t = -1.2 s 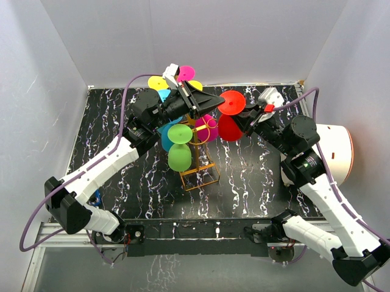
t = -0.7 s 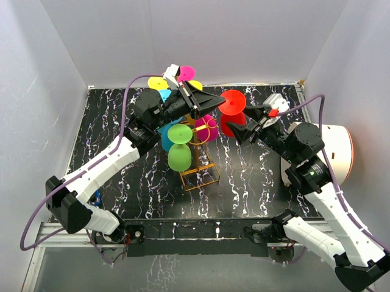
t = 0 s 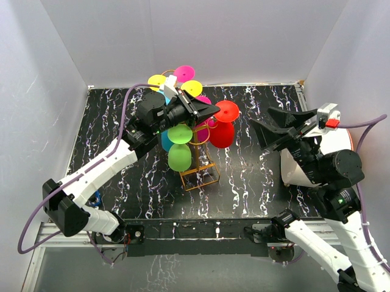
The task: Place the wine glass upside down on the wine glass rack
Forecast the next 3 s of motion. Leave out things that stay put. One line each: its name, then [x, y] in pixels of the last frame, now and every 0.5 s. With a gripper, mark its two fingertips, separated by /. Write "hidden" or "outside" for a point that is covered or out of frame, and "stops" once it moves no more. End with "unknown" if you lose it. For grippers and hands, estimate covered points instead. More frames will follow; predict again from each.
red wine glass: [224, 124] [219, 129] [215, 129] [211, 128] [212, 133] [213, 136] [212, 137]
robot's left gripper: [219, 109]/[219, 108] [215, 114]/[215, 113] [210, 113]/[211, 113] [205, 114]/[205, 114] [201, 118]/[203, 116] [199, 118]/[203, 115] [185, 111]/[203, 106]
robot's right gripper: [251, 117]/[267, 107] [254, 111]/[270, 105] [253, 109]/[268, 104] stops

